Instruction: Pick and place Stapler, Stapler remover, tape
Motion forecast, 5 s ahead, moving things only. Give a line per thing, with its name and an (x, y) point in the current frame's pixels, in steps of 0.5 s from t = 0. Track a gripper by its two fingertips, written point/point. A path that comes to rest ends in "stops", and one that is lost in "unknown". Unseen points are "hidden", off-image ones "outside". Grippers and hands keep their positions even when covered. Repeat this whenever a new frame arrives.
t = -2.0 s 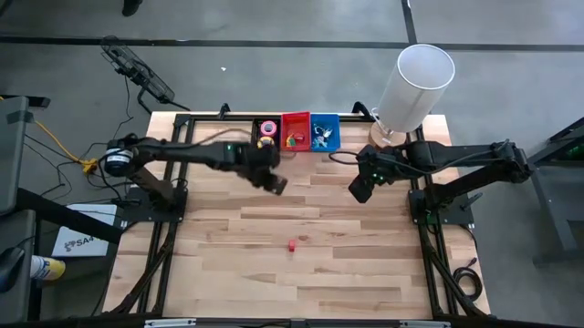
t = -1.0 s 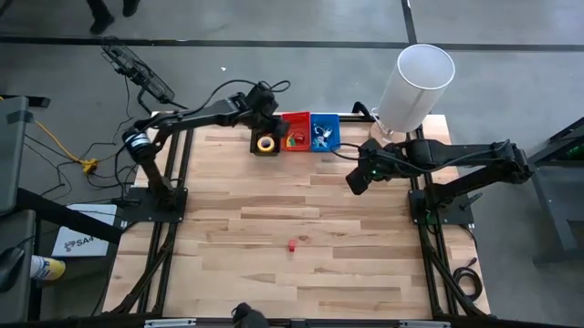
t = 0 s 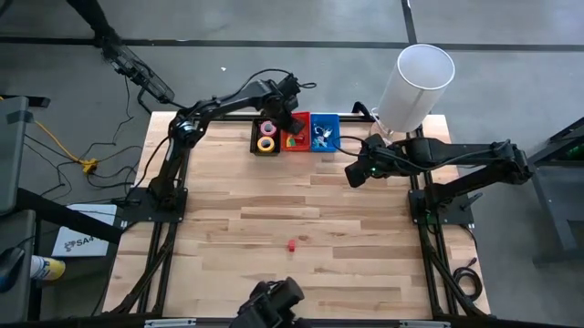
robot's left gripper: (289, 130)/(292, 132) (289, 134)/(293, 136) (285, 134)/(293, 139) (277, 130)/(282, 137) (281, 146)/(283, 154) (285, 160)/(285, 170) (284, 183)/(286, 194) (275, 195)/(277, 207) (257, 210)/(266, 218) (272, 217)/(281, 224) (278, 221)/(289, 224)
robot's right gripper: (354, 167)/(365, 162) (354, 167)/(365, 162) (354, 167)/(365, 163) (354, 169)/(365, 163) (354, 172)/(364, 166) (357, 183)/(367, 176) (362, 192)/(371, 184) (367, 194)/(376, 186) (366, 196)/(376, 189) (366, 198)/(376, 192) (369, 201)/(378, 192)

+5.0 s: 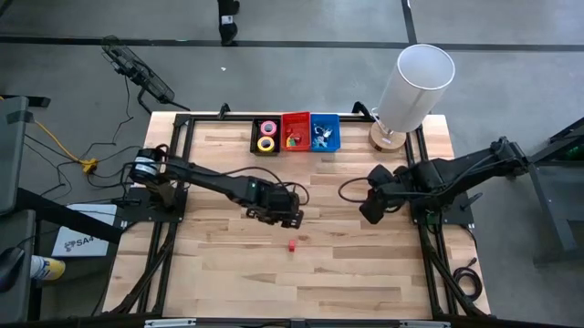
robot's left gripper: (278, 221)/(289, 224) (286, 231)/(297, 231) (294, 232)/(305, 232) (286, 236)/(298, 237) (287, 243)/(298, 244) (287, 246)/(298, 248) (287, 247)/(295, 248) (292, 248)/(296, 249) (303, 197)/(307, 198) (293, 141)/(297, 143) (293, 131)/(296, 133)
robot's right gripper: (369, 201)/(378, 192) (378, 200)/(385, 190) (382, 200)/(389, 189) (385, 209)/(391, 199) (385, 207)/(391, 197) (384, 207)/(390, 197) (384, 206)/(390, 196) (384, 207)/(390, 196) (384, 205)/(390, 195) (381, 198)/(389, 190) (373, 188)/(381, 180)

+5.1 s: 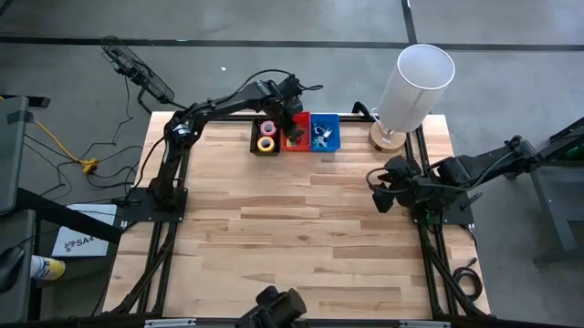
robot's left gripper: (292, 131)/(294, 134) (292, 134)/(293, 137) (291, 131)/(293, 138) (290, 124)/(293, 134) (290, 118)/(292, 126) (290, 112)/(288, 121) (311, 123)/(308, 134) (311, 126)/(312, 137) (278, 141)/(280, 152) (239, 147)/(242, 157) (227, 155)/(229, 164)
robot's right gripper: (371, 187)/(379, 178) (360, 178)/(367, 169) (358, 176)/(365, 168) (358, 178)/(365, 170) (352, 185)/(354, 174) (367, 180)/(365, 168) (385, 181)/(380, 170) (382, 186)/(376, 175) (380, 183)/(375, 173) (383, 179)/(377, 169) (386, 169)/(381, 159)

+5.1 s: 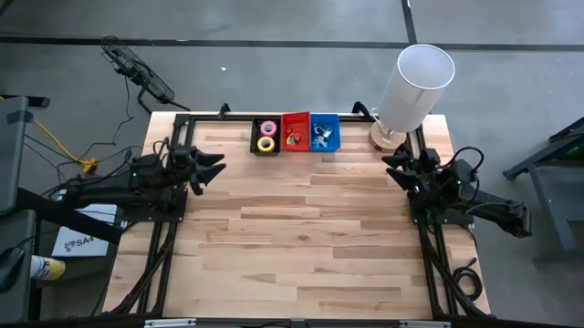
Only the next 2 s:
robot's left gripper: (225, 156)/(226, 165) (227, 162)/(228, 170) stops
robot's right gripper: (386, 169)/(381, 159) (386, 167)/(382, 157) (375, 172)/(373, 163) (371, 176)/(370, 166) (366, 180)/(367, 170)

